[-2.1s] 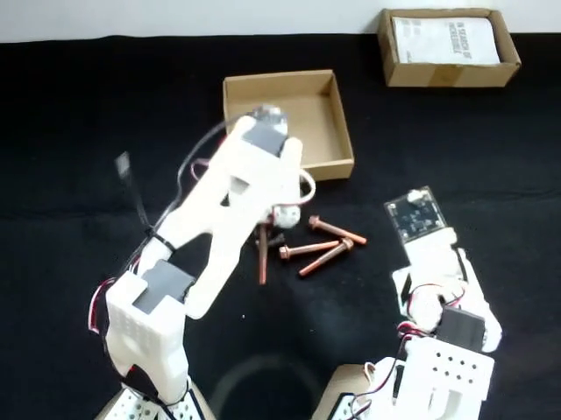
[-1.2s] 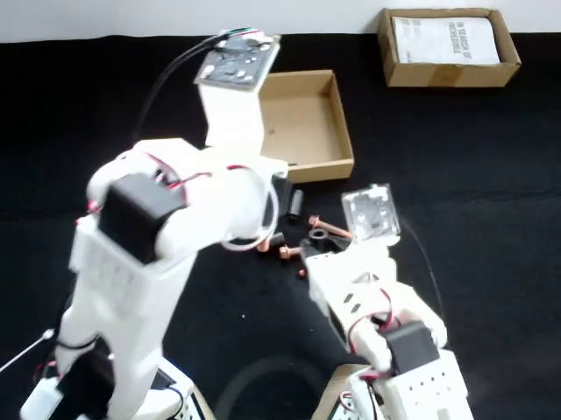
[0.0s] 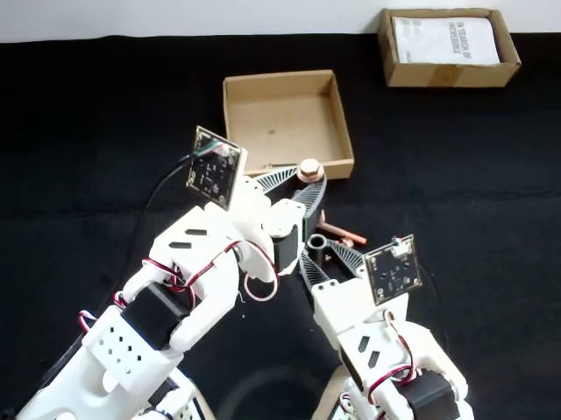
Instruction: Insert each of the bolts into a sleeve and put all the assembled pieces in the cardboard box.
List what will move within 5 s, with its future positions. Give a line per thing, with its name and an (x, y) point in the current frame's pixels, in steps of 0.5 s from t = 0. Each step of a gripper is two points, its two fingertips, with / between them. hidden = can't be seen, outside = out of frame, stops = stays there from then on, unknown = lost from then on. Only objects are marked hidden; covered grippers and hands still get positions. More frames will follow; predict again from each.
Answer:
copper bolt: (312, 198) (313, 202) (313, 207) (319, 215) (332, 226) (345, 238) hidden hidden hidden (343, 157) (322, 125)
black sleeve: (316, 249) (317, 248) (318, 247) (322, 245) (333, 242) (344, 240) hidden hidden hidden (340, 154) (318, 123)
left gripper: (299, 169)/(322, 176) (301, 175)/(323, 182) (302, 180)/(324, 188) (298, 195)/(326, 209) (283, 224)/(329, 251) (269, 252)/(332, 293) (229, 250)/(273, 278) (189, 248)/(215, 262) (149, 246)/(156, 247) (163, 234)/(170, 234) (165, 234)/(172, 234)
right gripper: (302, 250)/(328, 241) (303, 251)/(327, 239) (304, 251)/(327, 237) (309, 247)/(331, 235) (318, 238)/(343, 231) (328, 228)/(356, 227) (333, 217)/(356, 211) (337, 206)/(356, 196) (342, 194)/(356, 181) (336, 162)/(340, 145) (312, 137)/(316, 119)

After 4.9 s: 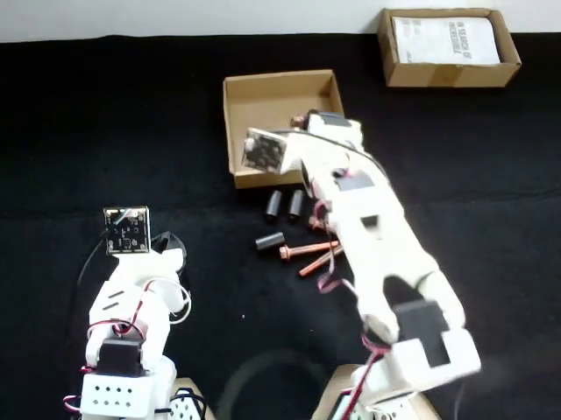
copper bolt: (322, 125) hidden hidden (312, 118) hidden hidden hidden (299, 159) stops
black sleeve: (318, 123) hidden hidden (306, 115) hidden hidden hidden (294, 158) stops
left gripper: (165, 234)/(172, 234) (165, 234)/(172, 234) (165, 234)/(172, 234) (165, 234)/(172, 234) (165, 234)/(172, 234) (165, 234)/(172, 234) (170, 239)/(177, 240) (175, 245)/(182, 246) (181, 247)/(188, 249) (193, 249)/(200, 251) (219, 208)/(229, 211)
right gripper: (314, 131)/(317, 113) (305, 160)/(309, 143) (304, 148)/(318, 129) (296, 174)/(319, 167) (291, 191)/(312, 189) (287, 204)/(305, 204) (298, 177)/(315, 177) (323, 158)/(340, 158) (387, 211)/(404, 214) (465, 255)/(481, 261) (495, 282)/(510, 289)

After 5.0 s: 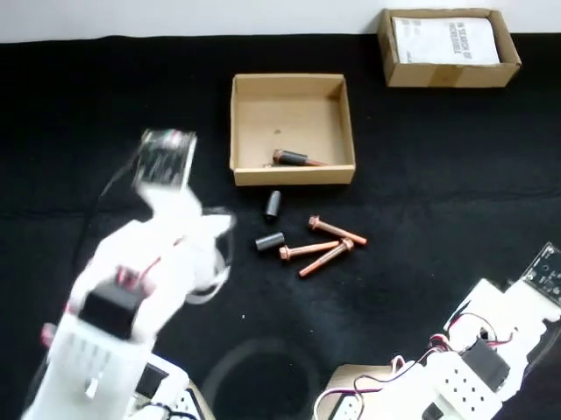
copper bolt: (337, 230) (337, 230) (337, 230) (337, 230) (337, 231) (338, 228) (338, 229) (343, 195) (349, 184) (306, 164) (280, 153)
copper bolt: (309, 249) (309, 249) (309, 249) (309, 249) (309, 249) (309, 249) (309, 249) (300, 255) stops
copper bolt: (327, 257) (327, 257) (327, 257) (327, 257) (327, 257) (327, 257) (327, 258) (316, 288) (313, 295) stops
black sleeve: hidden hidden hidden hidden hidden hidden hidden hidden (381, 244) (359, 252) (340, 255)
left gripper: (219, 208)/(229, 211) (319, 203)/(335, 203) (321, 225)/(340, 230) (310, 224)/(334, 229) (312, 225)/(335, 232) (317, 224)/(329, 222) (321, 223)/(331, 219) (334, 180)/(345, 179) (345, 160)/(358, 161) (300, 139)/(317, 140) (272, 131)/(291, 132)
right gripper: (495, 282)/(510, 289) (491, 286)/(507, 293) (486, 290)/(501, 296) (483, 295)/(498, 299) (480, 294)/(495, 298) (474, 290)/(490, 294) (474, 290)/(490, 294) (474, 284)/(493, 288) (388, 250)/(414, 253) (344, 253)/(371, 251) (325, 258)/(352, 253)

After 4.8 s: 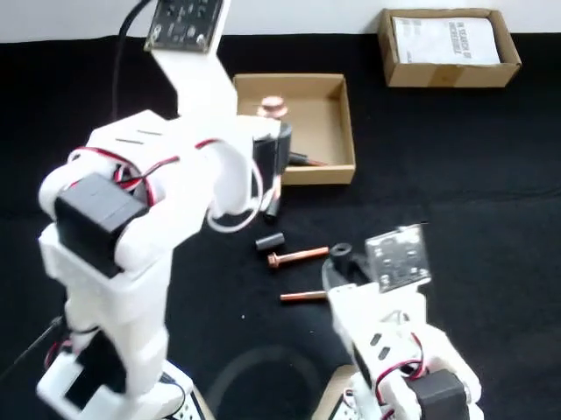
copper bolt: (273, 149) (291, 160) (310, 171) (327, 182) (334, 186) (334, 198) (334, 197) (342, 185) (348, 193) (347, 209) (350, 224)
black sleeve: (342, 258) (337, 251) (331, 244) (332, 243) (333, 243) (340, 240) (346, 238) (346, 239) (346, 241) hidden hidden
left gripper: (265, 125)/(284, 126) (282, 139)/(301, 141) (299, 152)/(318, 157) (314, 162)/(334, 168) (323, 166)/(343, 171) (324, 179)/(344, 185) (323, 180)/(343, 185) (331, 168)/(352, 172) (339, 175)/(360, 180) (337, 194)/(358, 200) (321, 217)/(339, 223)
right gripper: (327, 262)/(354, 256) (322, 253)/(348, 248) (317, 245)/(343, 239) (318, 244)/(344, 238) (319, 245)/(345, 238) (327, 242)/(351, 235) (332, 238)/(356, 232) (332, 239)/(356, 234) (332, 242)/(356, 235) (333, 243)/(357, 236) (338, 238)/(363, 233)

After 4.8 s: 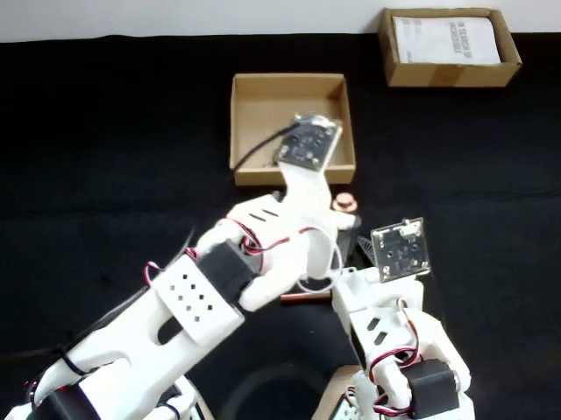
copper bolt: (299, 159) (299, 159) (299, 159) (299, 159) (299, 159) (296, 159) (284, 158) (279, 158) (279, 158) hidden hidden
copper bolt: (345, 224) (358, 224) (371, 223) (371, 140) (347, 120) (327, 137) (299, 145) (295, 148) hidden hidden hidden
black sleeve: hidden hidden (294, 158) (294, 158) (294, 158) (291, 158) (278, 157) (272, 157) (272, 157) hidden hidden
black sleeve: hidden hidden (373, 222) (371, 135) hidden hidden hidden hidden hidden hidden hidden
left gripper: (337, 212)/(357, 218) (296, 225)/(311, 230) (256, 238)/(266, 242) (167, 201)/(176, 203) (119, 202)/(126, 202) (109, 215)/(117, 215) (111, 218)/(119, 218) (111, 218)/(119, 218) (113, 220)/(121, 220) (117, 223)/(124, 224) (117, 223)/(124, 224)
right gripper: (334, 243)/(358, 237) (345, 229)/(370, 227) (355, 215)/(383, 217) (356, 133)/(382, 131) (339, 128)/(350, 112) (319, 146)/(325, 129) (291, 153)/(296, 136) (281, 150)/(292, 134) (270, 149)/(293, 139) (265, 167)/(290, 164) (261, 190)/(287, 188)

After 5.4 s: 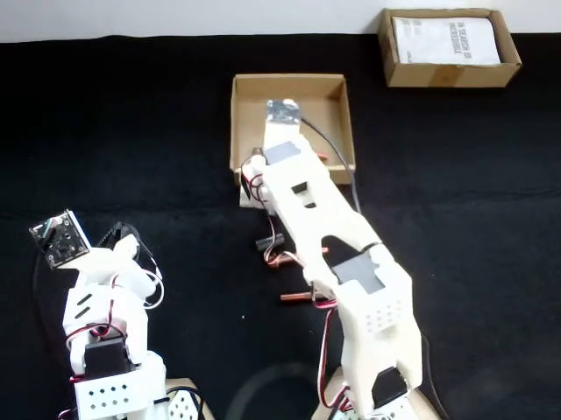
copper bolt: (313, 295) (311, 295) (311, 295) (311, 295) (311, 295) (311, 295) (311, 295) (311, 295) (311, 295) (310, 290) (309, 282)
left gripper: (117, 223)/(124, 224) (117, 223)/(124, 224) (119, 223)/(127, 223) (122, 231)/(130, 233) (146, 255)/(154, 257) (178, 266)/(187, 268) (237, 265)/(246, 275) (303, 266)/(311, 287) (318, 273)/(326, 299) (323, 278)/(328, 297) (323, 275)/(326, 287)
right gripper: (259, 207)/(284, 207) (263, 206)/(280, 206) (284, 168)/(300, 170) (377, 151)/(393, 156) outside outside outside outside outside outside outside

